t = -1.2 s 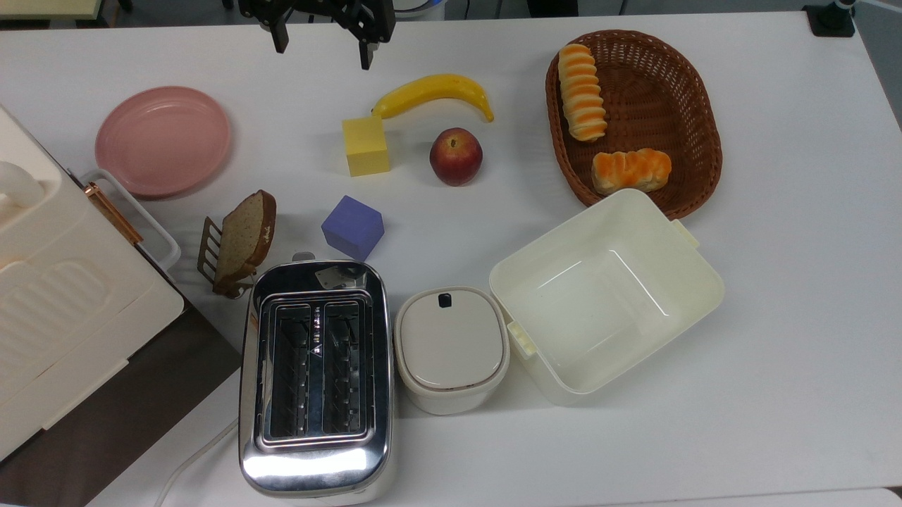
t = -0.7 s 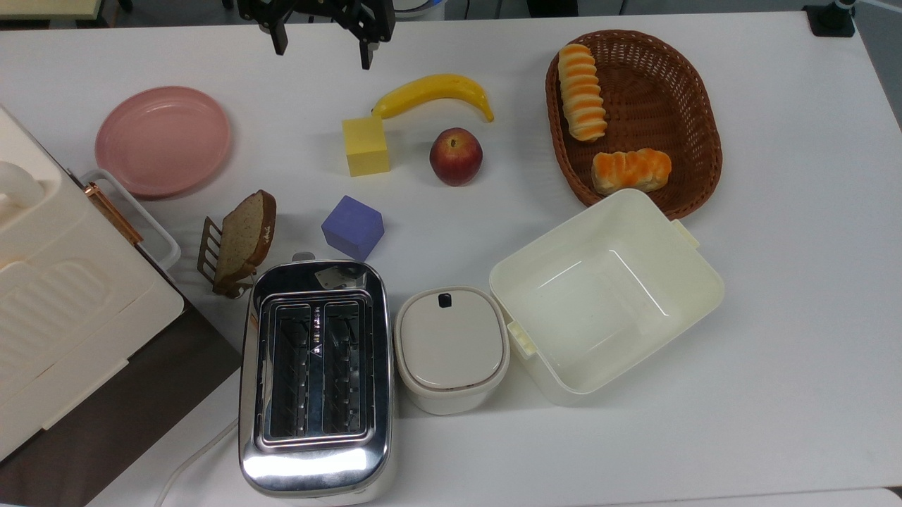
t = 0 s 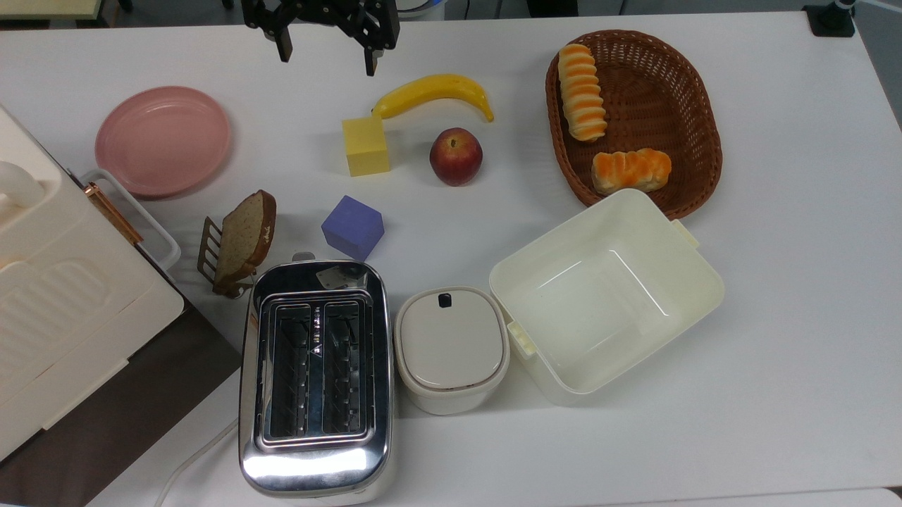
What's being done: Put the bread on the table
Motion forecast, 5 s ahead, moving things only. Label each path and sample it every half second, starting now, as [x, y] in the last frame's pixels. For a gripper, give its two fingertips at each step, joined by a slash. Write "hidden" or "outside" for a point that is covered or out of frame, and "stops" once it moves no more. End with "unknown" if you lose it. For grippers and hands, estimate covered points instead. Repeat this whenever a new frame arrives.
gripper: [290, 58]/[368, 70] [291, 58]/[369, 70] [293, 59]/[371, 72] [384, 95]/[458, 104] [525, 84]/[592, 86] [558, 94]/[616, 100] [564, 130]/[615, 141] [564, 119]/[616, 134] [568, 76]/[617, 87] [553, 75]/[598, 84] [558, 79]/[581, 83]

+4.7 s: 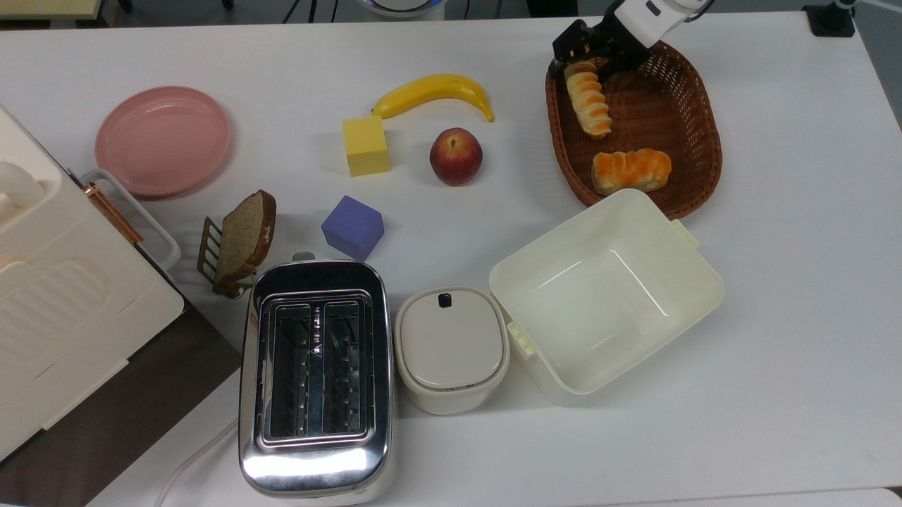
long striped bread roll: [586, 92] [579, 92] [594, 92] [511, 119] [447, 146] [418, 185] [400, 190] stops
gripper: [553, 73]/[596, 81] [564, 81]/[573, 83] [582, 78]/[591, 79] [543, 83]/[553, 86] [434, 126]/[442, 130] [418, 125]/[461, 142] [406, 116]/[471, 140] [304, 45]/[378, 72] [231, 14]/[308, 36] [279, 25]/[355, 39] [276, 26]/[354, 38]

